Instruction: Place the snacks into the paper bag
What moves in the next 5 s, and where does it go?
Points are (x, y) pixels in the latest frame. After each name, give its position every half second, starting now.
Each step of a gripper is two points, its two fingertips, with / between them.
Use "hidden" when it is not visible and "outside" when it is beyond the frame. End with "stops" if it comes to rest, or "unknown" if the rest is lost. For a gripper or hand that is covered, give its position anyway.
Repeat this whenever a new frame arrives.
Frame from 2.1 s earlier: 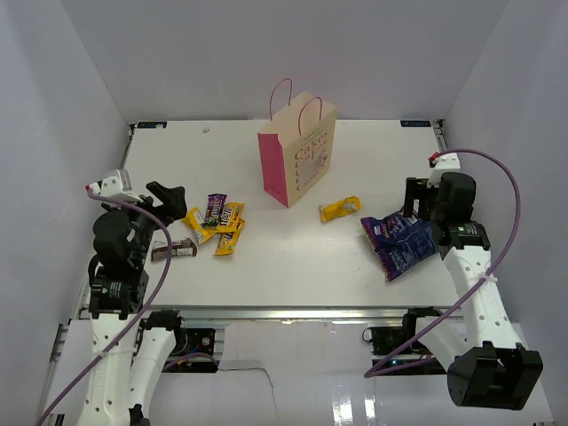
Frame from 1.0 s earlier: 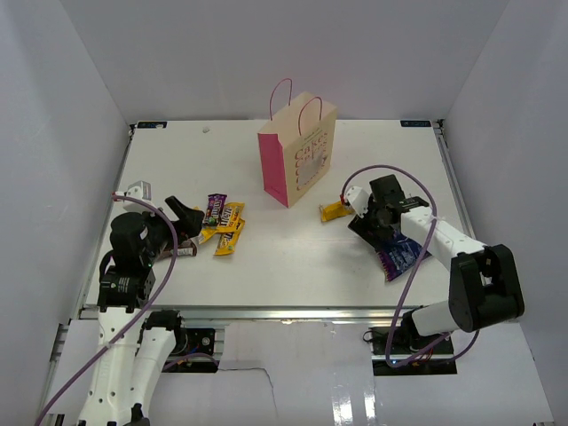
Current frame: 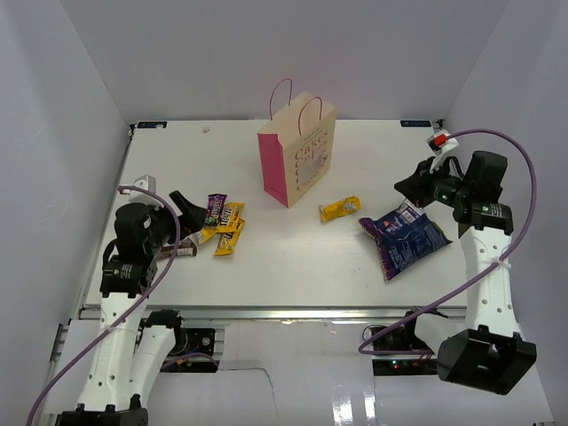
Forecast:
purple chip bag: (404, 240) (404, 240) (404, 237) (405, 231) (401, 212) (381, 186) (353, 126) (310, 65) (288, 72) (282, 113) (279, 135)
pink and tan paper bag: (297, 149) (297, 149) (297, 149) (297, 149) (297, 149) (297, 149) (297, 149) (297, 149) (296, 150) (294, 152) (286, 152)
robot's left gripper: (181, 219)/(205, 210) (191, 217)/(213, 208) (192, 220)/(215, 211) (192, 221)/(215, 213) (194, 219)/(217, 211) (196, 216)/(218, 208) (197, 212)/(219, 204) (197, 210)/(219, 203) (197, 209)/(218, 202) (197, 209)/(218, 202) (197, 222)/(217, 208)
robot's right gripper: (394, 185)/(395, 184) (367, 248)/(387, 228) (379, 255)/(400, 235) (389, 242)/(390, 241) (394, 214)/(395, 214) (390, 190)/(391, 190) (356, 125)/(357, 124) (310, 38)/(310, 37) (297, 55)/(298, 54) (283, 102)/(287, 102) (291, 75)/(308, 63)

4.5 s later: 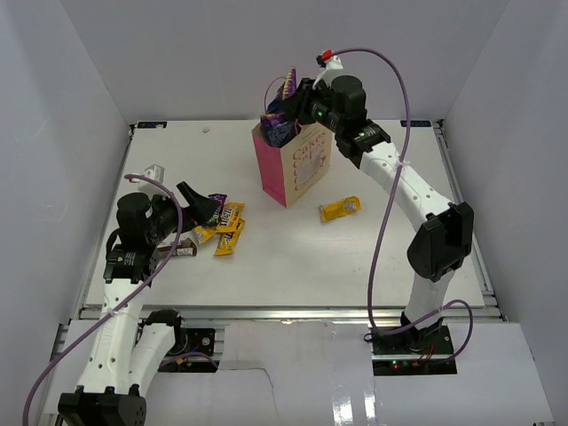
purple chip bag: (281, 115) (279, 136) (277, 153) (277, 153) (277, 153) (277, 153) hidden hidden hidden hidden hidden
pink and tan paper bag: (294, 152) (285, 152) (279, 152) stops
yellow M&M's packet: (230, 217) (230, 217) (229, 217) (227, 217) (216, 162) (249, 121) (260, 125) (264, 138) stops
yellow snack bar: (340, 209) (340, 209) (340, 209) (340, 209) (340, 209) (340, 209) (339, 209) (338, 209) (335, 206) (335, 159) (307, 112)
robot's left gripper: (197, 209)/(218, 202) (197, 225)/(217, 210) (214, 227)/(238, 217) (223, 218)/(229, 217) (213, 168)/(215, 168) (247, 107)/(249, 107) (255, 113)/(276, 112) (198, 178)/(226, 176) (211, 226)/(235, 221) (216, 233)/(241, 230) (217, 231)/(242, 229)
robot's right gripper: (282, 102)/(288, 102) (291, 81)/(309, 65) (334, 219)/(348, 199) (348, 228)/(363, 208) (348, 229)/(362, 211) (347, 223)/(361, 206) (348, 208)/(368, 205) (341, 211)/(360, 215) (346, 205)/(347, 205) (348, 159)/(348, 159) (323, 66)/(324, 66)

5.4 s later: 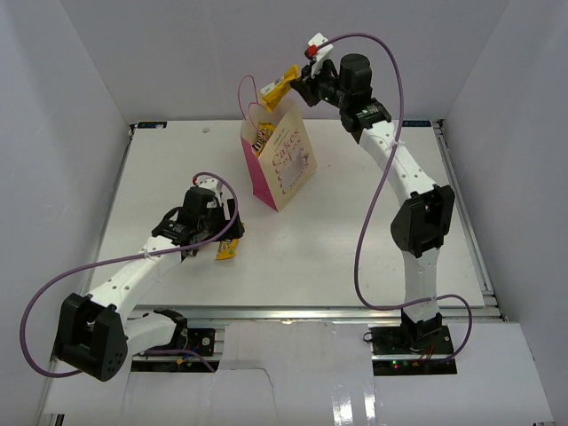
yellow M&M's packet: (230, 240) (230, 240) (230, 240) (229, 238) (229, 208) (249, 160) (259, 135) stops
purple M&M's packet: (213, 209) (213, 209) (213, 209) hidden hidden hidden (213, 209) (213, 209) (213, 204) (214, 194) (226, 135)
robot's left gripper: (218, 231)/(243, 229) (216, 237)/(240, 233) (216, 247)/(240, 243) (220, 238)/(234, 236) (227, 201)/(231, 200) (244, 101)/(249, 101) (246, 111)/(269, 108) (195, 176)/(213, 170) (207, 198)/(222, 194) (214, 197)/(216, 197) (217, 115)/(218, 115)
robot's right gripper: (293, 82)/(294, 82) (302, 87)/(302, 87) (286, 105)/(300, 85) (354, 178)/(369, 158) (364, 208)/(378, 191) (365, 205)/(377, 190) (364, 209)/(377, 193) (364, 215)/(376, 200) stops

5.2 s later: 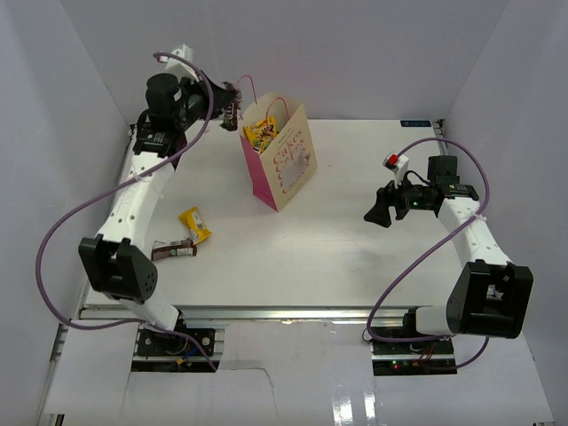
purple M&M's packet: (232, 107) (274, 128) stops
small yellow snack packet: (195, 225) (195, 225) (195, 225) (195, 226) (195, 231) (199, 227) (218, 221) (235, 231) (239, 237) (238, 225) (228, 116)
robot's left gripper: (232, 94)/(234, 94) (261, 106)/(276, 101) (182, 173)/(199, 163) (188, 221)/(203, 213) (186, 228)/(201, 220) (192, 226)/(194, 225) (219, 211)/(220, 210) (235, 227)/(236, 227) (237, 229)/(238, 229) (227, 220)/(236, 221) (191, 224)/(207, 210)
robot's right gripper: (364, 217)/(377, 203) (365, 217)/(378, 202) (364, 221)/(376, 207) (362, 223)/(374, 210) (353, 223)/(363, 208) (344, 225)/(349, 205) (273, 224)/(280, 204) (231, 216)/(248, 209) (226, 219)/(238, 217) (230, 215)/(232, 214) (223, 79)/(227, 74)

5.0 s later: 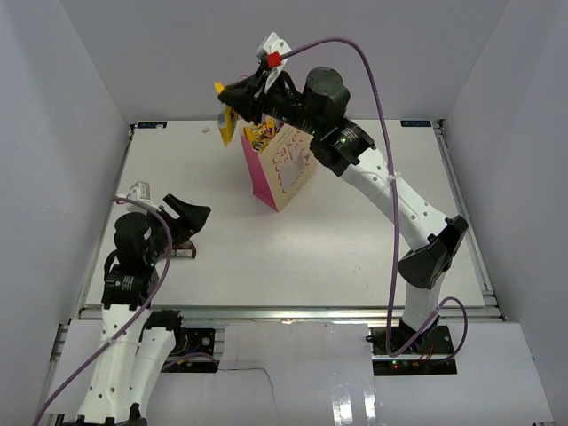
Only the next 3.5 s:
small yellow snack packet: (226, 114) (253, 131) (259, 134) stops
brown chocolate bar: (174, 249) (174, 249) (174, 249) (174, 249) (177, 217) (220, 135) (259, 99) (268, 127)
robot's left gripper: (192, 218)/(209, 207) (179, 250)/(193, 228) (177, 266)/(191, 241) (173, 258)/(186, 237) (179, 240)/(181, 237) (210, 111)/(214, 111) (266, 92)/(279, 100) (232, 98)/(260, 106)
robot's right gripper: (219, 96)/(223, 91) (243, 92)/(247, 89) (259, 91)/(280, 74) (278, 159)/(291, 123) (310, 180)/(323, 148) (324, 182)/(338, 154) (346, 182)/(365, 156) (364, 180)/(389, 165)

